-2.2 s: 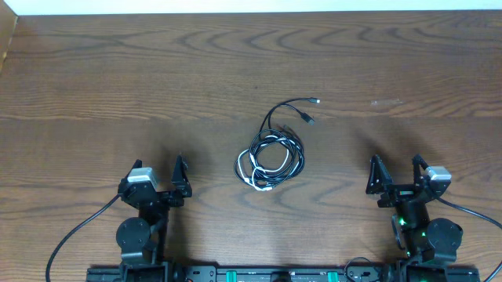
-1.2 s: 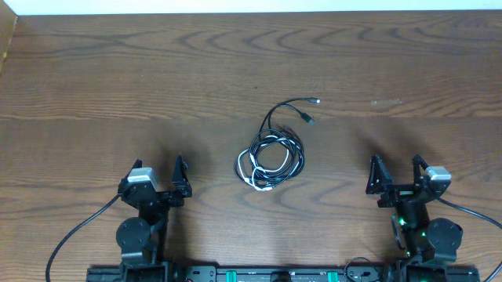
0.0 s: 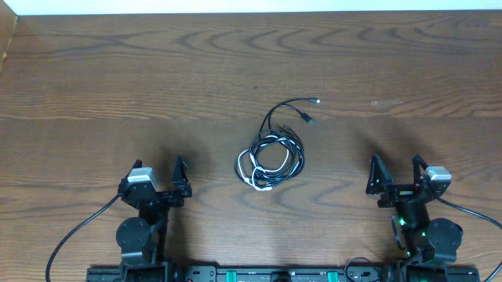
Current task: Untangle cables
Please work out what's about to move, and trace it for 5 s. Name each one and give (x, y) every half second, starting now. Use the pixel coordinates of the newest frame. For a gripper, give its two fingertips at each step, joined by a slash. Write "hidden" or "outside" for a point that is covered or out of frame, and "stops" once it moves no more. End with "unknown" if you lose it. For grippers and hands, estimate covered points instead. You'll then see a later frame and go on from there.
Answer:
robot's left gripper: (142, 160)/(179, 157) (144, 163)/(181, 161) (141, 163)/(178, 160) (141, 165)/(179, 163) (139, 164)/(178, 162) (139, 165)/(177, 162) (135, 170)/(174, 165) (134, 165)/(173, 160) (142, 164)/(180, 161) (142, 164)/(180, 159) (142, 156)/(179, 148)

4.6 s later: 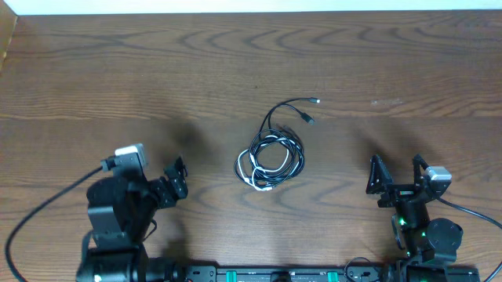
robot's left gripper: (142, 165)/(179, 158) (146, 155)/(183, 148) (154, 155)/(188, 147) (154, 157)/(189, 148) (154, 157)/(189, 148) (155, 159)/(189, 149) (158, 160)/(191, 148) (179, 153)/(213, 147) (189, 145)/(223, 139) stops

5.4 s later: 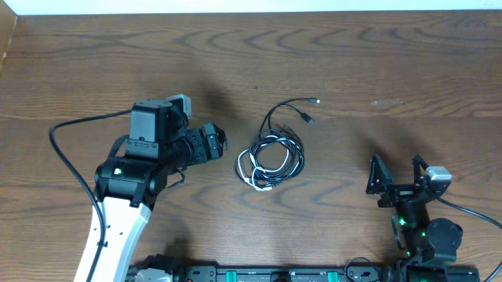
robot's left gripper: (190, 140)/(223, 134) (186, 133)/(220, 126) (185, 136)/(220, 129) (185, 136)/(220, 130) (185, 138)/(220, 132) (182, 125)/(218, 118) stops

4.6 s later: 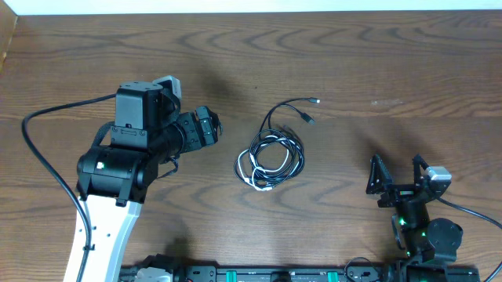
robot's left gripper: (181, 126)/(217, 118) (181, 126)/(217, 118) (181, 127)/(217, 119) (178, 136)/(214, 128) (177, 138)/(214, 130) (166, 142)/(205, 132) (195, 142)/(229, 130) (221, 143)/(255, 136) (218, 160)/(252, 154) (221, 160)/(254, 158) (238, 146)/(269, 149)

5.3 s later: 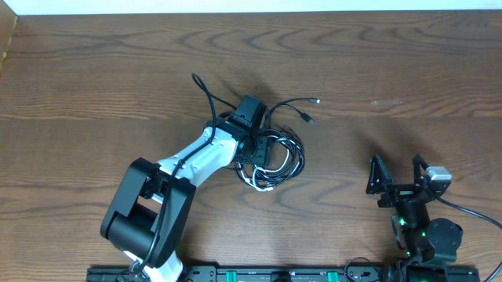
black cable: (277, 150) (283, 150) (302, 147) (321, 142) (334, 142) (341, 144) (332, 137) (316, 125) (311, 121) stops
white cable: (267, 165) (278, 165) (295, 162) (311, 156) (324, 156) (330, 158) (322, 150) (307, 138) (301, 133) stops
robot's left gripper: (246, 154)/(265, 156) (256, 157)/(257, 157) (291, 151)/(293, 151) (304, 150)/(305, 150) (313, 144)/(315, 144) (322, 152)/(323, 151) (315, 145)/(316, 144) (291, 124)/(292, 123) stops
robot's right gripper: (375, 157)/(413, 156) (375, 157)/(413, 156) (375, 157)/(413, 156) (375, 157)/(413, 156) (375, 157)/(413, 156) (372, 157)/(406, 157) (339, 185)/(351, 176) (344, 179)/(349, 178) (347, 176)/(350, 175) (346, 170)/(354, 171) (341, 158)/(350, 169)

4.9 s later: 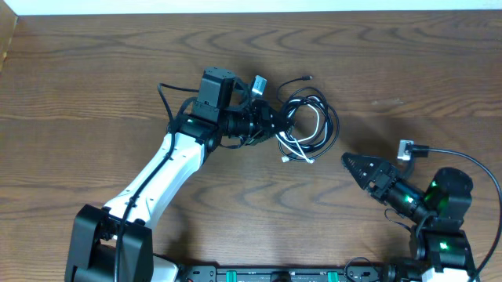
black cable: (310, 122) (312, 124) (312, 126) (306, 125) (299, 120) (296, 124) (295, 128) (297, 127) (305, 124) (303, 131) (302, 136)
white cable: (301, 134) (302, 137) (303, 140) (302, 137) (300, 131) (297, 135) (295, 138) (296, 138) (301, 142) (302, 146) (301, 149)
robot's left gripper: (291, 125)/(292, 124) (292, 126)/(293, 126) (295, 130)/(296, 129) (307, 141)/(308, 141) (304, 137)/(305, 136) (283, 127)/(284, 126) (290, 133)/(291, 132) (291, 134)/(292, 133) (294, 136)/(295, 136) (294, 141)/(295, 141) (290, 149)/(291, 148)
robot's right gripper: (343, 156)/(353, 166) (341, 147)/(347, 151) (322, 146)/(330, 152) (333, 131)/(333, 131) (330, 128)/(345, 132) (314, 153)/(322, 151) (317, 149)/(323, 147) (304, 156)/(309, 155) (297, 148)/(297, 148) (294, 156)/(294, 156) (291, 147)/(292, 147)

